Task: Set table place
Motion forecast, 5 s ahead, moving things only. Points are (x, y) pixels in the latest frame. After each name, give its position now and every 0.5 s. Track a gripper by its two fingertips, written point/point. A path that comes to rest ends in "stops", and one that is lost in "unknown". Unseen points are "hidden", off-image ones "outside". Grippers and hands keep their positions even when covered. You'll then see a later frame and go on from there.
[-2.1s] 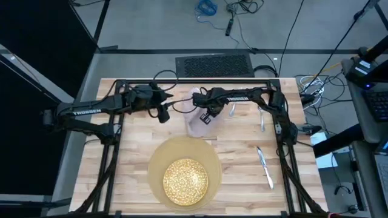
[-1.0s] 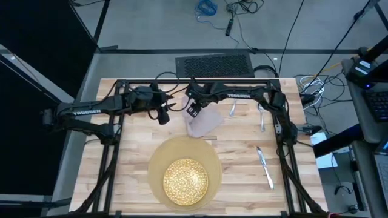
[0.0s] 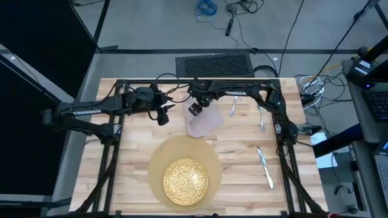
pale pink cloth napkin: (201, 114) (200, 115) (199, 115) (198, 115) (196, 115) (194, 115) stops
left gripper: (173, 98)/(176, 105) (173, 98)/(176, 105) (173, 98)/(176, 105) (173, 99)/(176, 105) (173, 100)/(176, 106) (173, 101)/(175, 107) (175, 100)/(177, 107) (180, 99)/(182, 104) (182, 95)/(181, 101) stops
right gripper: (201, 104)/(202, 106) (196, 105)/(198, 107) (192, 106)/(194, 108) (190, 105)/(192, 108) (190, 102)/(194, 106) (191, 99)/(195, 104) (195, 93)/(200, 99) (204, 85)/(209, 91) (218, 85)/(222, 90) (227, 89)/(228, 94) (228, 92)/(227, 97)

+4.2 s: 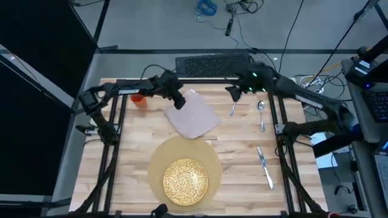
pale pink cloth napkin: (193, 114) (193, 114) (193, 114) (193, 114) (191, 113) (189, 112) (187, 111) (190, 111) (189, 108) (189, 105) (188, 104)
left gripper: (181, 93)/(179, 100) (180, 94)/(177, 101) (179, 94)/(174, 102) (178, 95)/(172, 102) (176, 96)/(171, 102) (174, 97)/(170, 102) (172, 99)/(170, 101) (175, 97)/(172, 100) (174, 94)/(172, 96) stops
right gripper: (226, 88)/(229, 93) (227, 90)/(228, 95) (229, 93)/(227, 97) (230, 95)/(226, 100) (230, 95)/(226, 100) (230, 95)/(226, 100) (230, 95)/(226, 100) (230, 95)/(226, 100) (230, 97)/(225, 102) (227, 98)/(223, 104) (222, 100)/(219, 106)

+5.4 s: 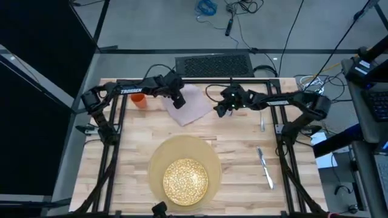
right gripper: (218, 102)/(214, 108) (216, 103)/(213, 110) (214, 104)/(212, 111) (213, 104)/(213, 110) (212, 105)/(213, 110) (212, 105)/(213, 108) (207, 100)/(208, 103) (205, 98)/(206, 100) (205, 95)/(207, 97) (207, 92)/(209, 95) (206, 96)/(207, 98)

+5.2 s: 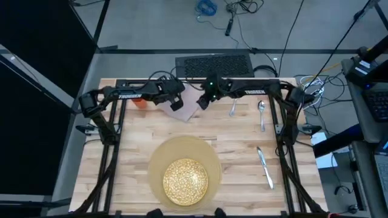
pale pink cloth napkin: (181, 102) (181, 102) (181, 102) (180, 103) (180, 104) (179, 106) (177, 110) (175, 115) stops
left gripper: (172, 96)/(170, 98) (173, 97)/(171, 100) (172, 97)/(170, 100) (173, 107)/(171, 110) (174, 115)/(173, 118) (176, 117)/(174, 120) (175, 115)/(174, 119) (174, 110)/(172, 117) (168, 96)/(165, 103) (167, 90)/(161, 96) (168, 92)/(161, 98)
right gripper: (204, 99)/(206, 101) (202, 99)/(205, 102) (202, 99)/(206, 104) (205, 100)/(209, 105) (207, 99)/(211, 105) (209, 93)/(214, 99) (210, 91)/(216, 96) stops

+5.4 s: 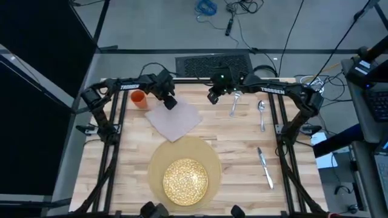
pale pink cloth napkin: (174, 117) (172, 114) (173, 115) (173, 111) stops
left gripper: (169, 94)/(162, 101) (166, 97)/(163, 99) (168, 98)/(166, 101) (169, 92)/(167, 94) stops

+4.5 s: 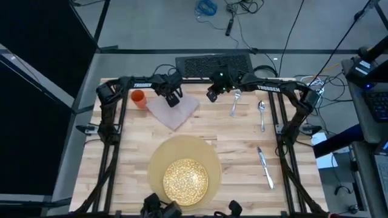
left gripper: (168, 94)/(166, 96) (168, 91)/(165, 94) (168, 89)/(164, 92) (167, 87)/(163, 90) (168, 88)/(164, 91) (168, 89)/(165, 92) (169, 88)/(167, 90) (170, 84)/(168, 86) (172, 85)/(168, 88) (172, 85)/(166, 89) (170, 85)/(164, 90)

